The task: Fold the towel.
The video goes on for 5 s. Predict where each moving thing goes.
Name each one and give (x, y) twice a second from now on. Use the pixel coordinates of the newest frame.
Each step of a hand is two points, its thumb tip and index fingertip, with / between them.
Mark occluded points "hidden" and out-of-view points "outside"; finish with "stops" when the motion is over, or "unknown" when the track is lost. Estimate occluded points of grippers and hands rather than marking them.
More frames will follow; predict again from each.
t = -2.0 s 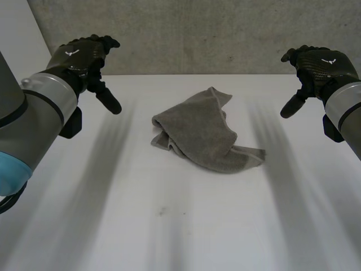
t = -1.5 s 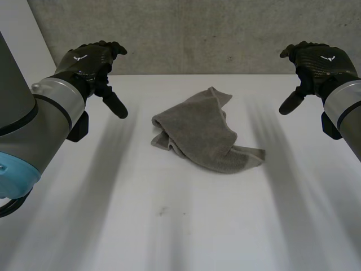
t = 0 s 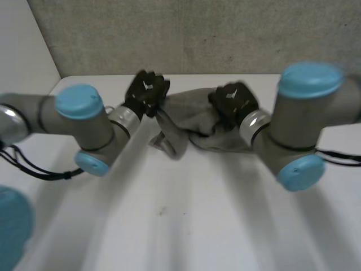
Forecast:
gray towel: (201, 122) (197, 155) (193, 181) (192, 181) (192, 181) (190, 180) (203, 179) (210, 178) (213, 151) (215, 108) (217, 64)
left hand: (155, 111)/(167, 90) (161, 125)/(174, 105) (163, 138)/(175, 116) (144, 146)/(154, 108) (125, 154)/(133, 101) (122, 160)/(131, 104) (128, 177)/(139, 125) (123, 203)/(141, 154) (112, 176)/(129, 136) (98, 113)/(109, 86) (83, 49)/(89, 35)
right hand: (221, 115)/(211, 98) (242, 118)/(234, 103) (258, 132)/(250, 115) (255, 183)/(242, 153) (251, 235)/(234, 191) (258, 196)/(246, 173) (306, 138)/(298, 123) (325, 127)/(319, 114) (326, 102)/(321, 90) (322, 60)/(317, 50) (318, 17)/(312, 9)

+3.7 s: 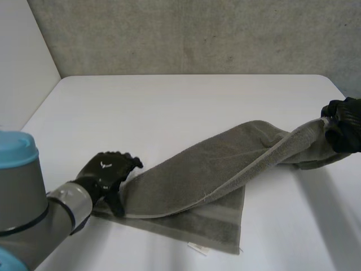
gray towel: (212, 177) (214, 134) (216, 90) (199, 86) (193, 135) (196, 139) (196, 139) (196, 139) (193, 137) (190, 137) (189, 140)
left hand: (120, 215)/(141, 166) (106, 151)/(121, 116) (92, 88)/(101, 66) (85, 83)/(89, 74) (90, 148)/(93, 140) (88, 151)/(92, 144) (88, 152)/(92, 145) (89, 153)/(92, 145) (89, 152)/(92, 145) (73, 126)/(77, 118) (47, 82)/(52, 71)
right hand: (328, 128)/(324, 115) (324, 85)/(319, 74) (320, 42)/(315, 34) (291, 64)/(287, 53) (271, 175)/(263, 148) (279, 200)/(267, 166) (281, 195)/(270, 167) (281, 185)/(272, 165) (282, 171)/(274, 155) (307, 136)/(299, 121) (348, 92)/(339, 75)

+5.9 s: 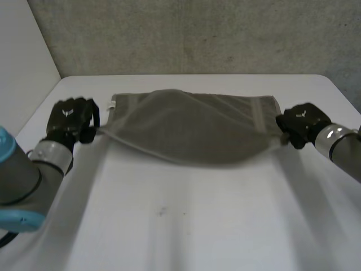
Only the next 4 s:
gray towel: (193, 126) (197, 133) (201, 140) (204, 145) (204, 145) (213, 146) (242, 151) (210, 151) (205, 152)
left hand: (93, 133)/(97, 125) (103, 129)/(107, 108) (112, 126)/(117, 92) (117, 128)/(121, 80) (105, 147)/(109, 89) (109, 155)/(112, 97) (109, 154)/(112, 96) (110, 148)/(113, 88) (116, 137)/(118, 73)
right hand: (287, 138)/(280, 124) (292, 132)/(284, 111) (297, 126)/(287, 98) (306, 128)/(293, 93) (319, 158)/(304, 122) (308, 169)/(297, 144) outside (193, 134)/(177, 114) (208, 144)/(188, 107)

